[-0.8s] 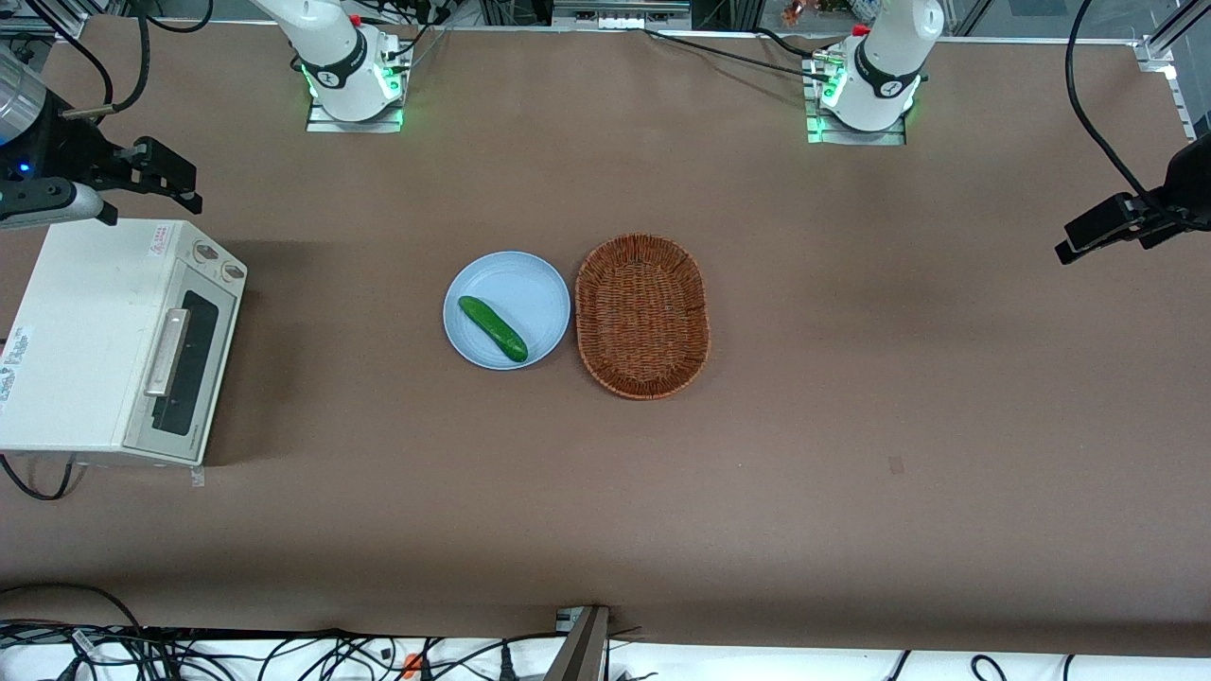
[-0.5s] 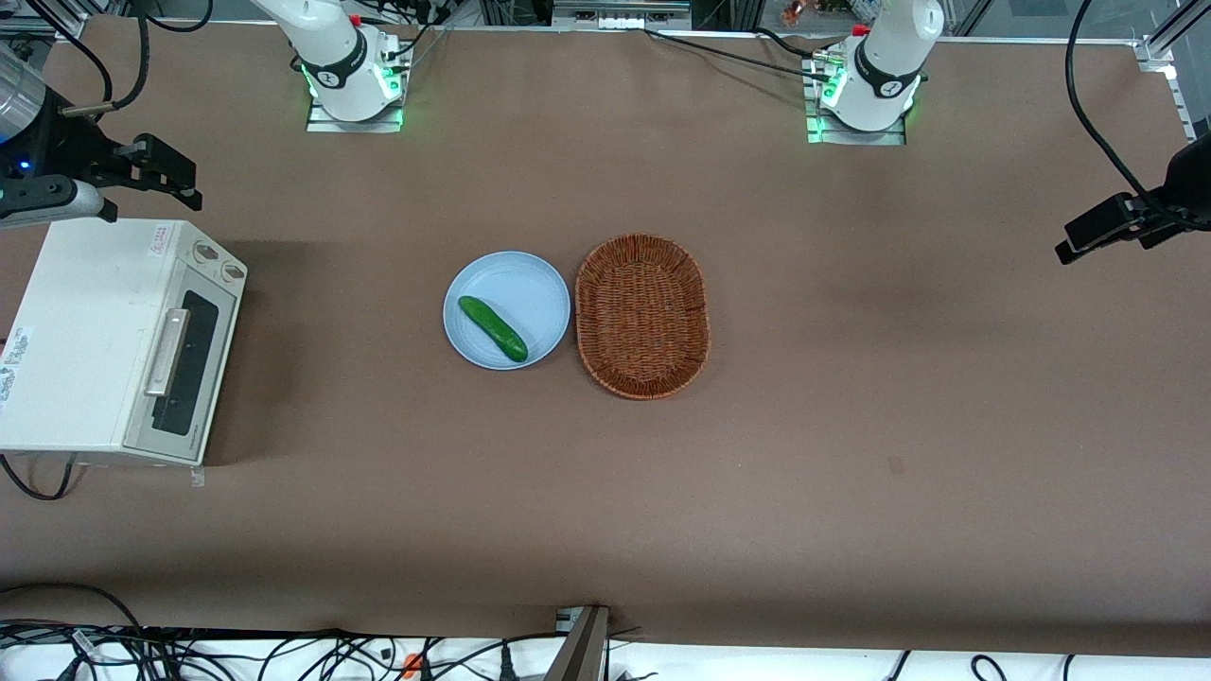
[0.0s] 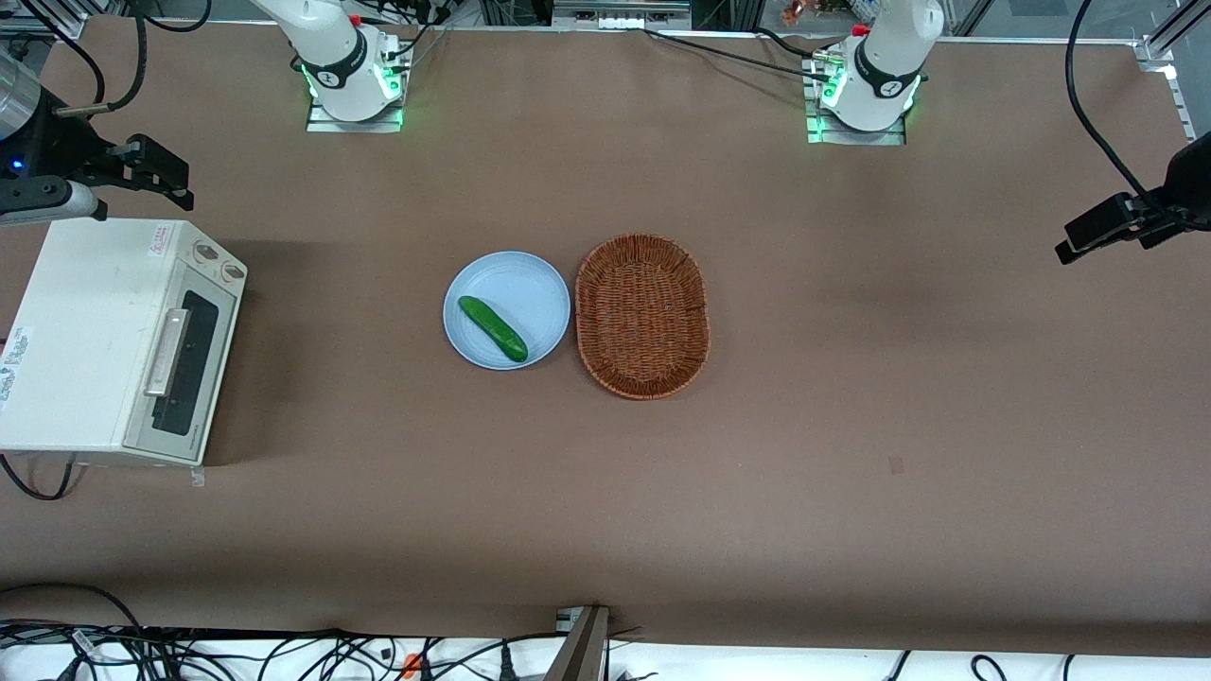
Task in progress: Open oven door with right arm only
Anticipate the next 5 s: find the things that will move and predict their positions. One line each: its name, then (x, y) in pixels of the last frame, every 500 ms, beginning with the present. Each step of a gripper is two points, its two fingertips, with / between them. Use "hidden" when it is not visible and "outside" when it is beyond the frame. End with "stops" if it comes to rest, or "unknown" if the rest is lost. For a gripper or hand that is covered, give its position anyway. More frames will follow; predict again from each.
left gripper: (193, 195)/(189, 208) (193, 195)/(189, 208) (193, 195)/(189, 208) (191, 195)/(187, 208) (180, 221)/(176, 239) (169, 250)/(164, 272) (157, 278)/(151, 305) (172, 333)/(166, 354) (178, 349)/(172, 368) (177, 349)/(171, 368) (197, 353)/(192, 370)

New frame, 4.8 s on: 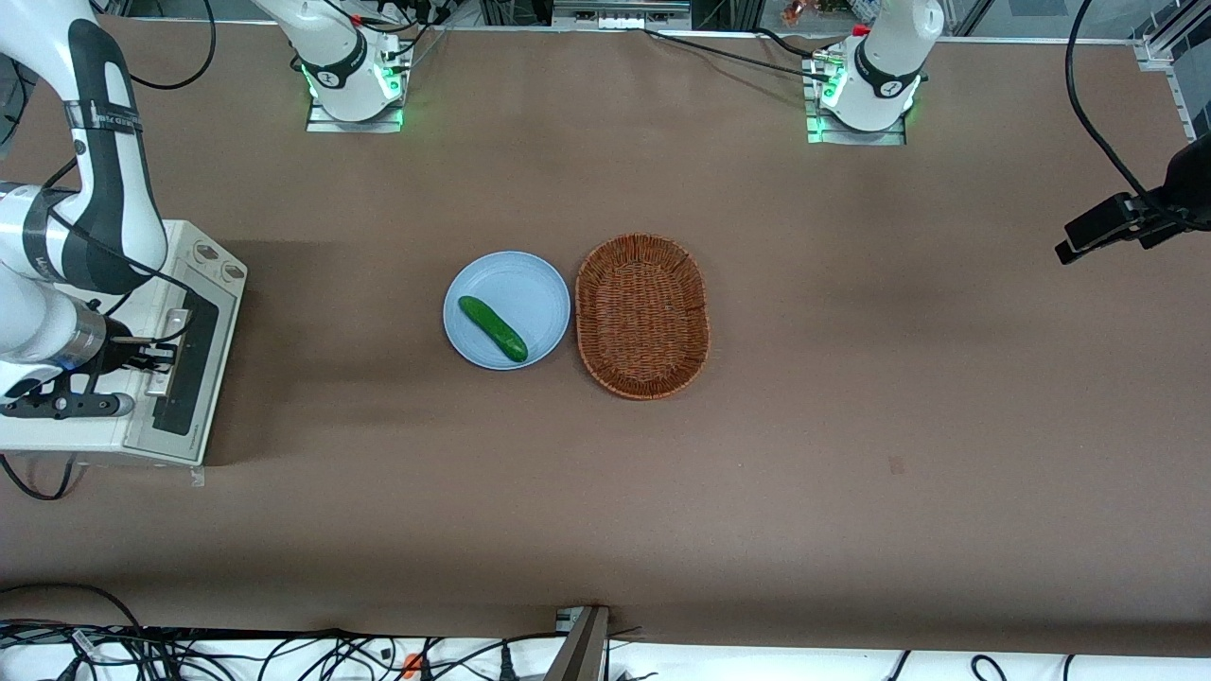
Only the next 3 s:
oven door with window and handle: (182, 363) (203, 367) (225, 370) (245, 375) (261, 380) stops
left gripper: (176, 348)/(170, 367) (220, 357)/(215, 374) (264, 367)/(259, 381) (304, 377)/(300, 390) (338, 388)/(334, 402) (360, 398)/(357, 412) (320, 352)/(316, 375)

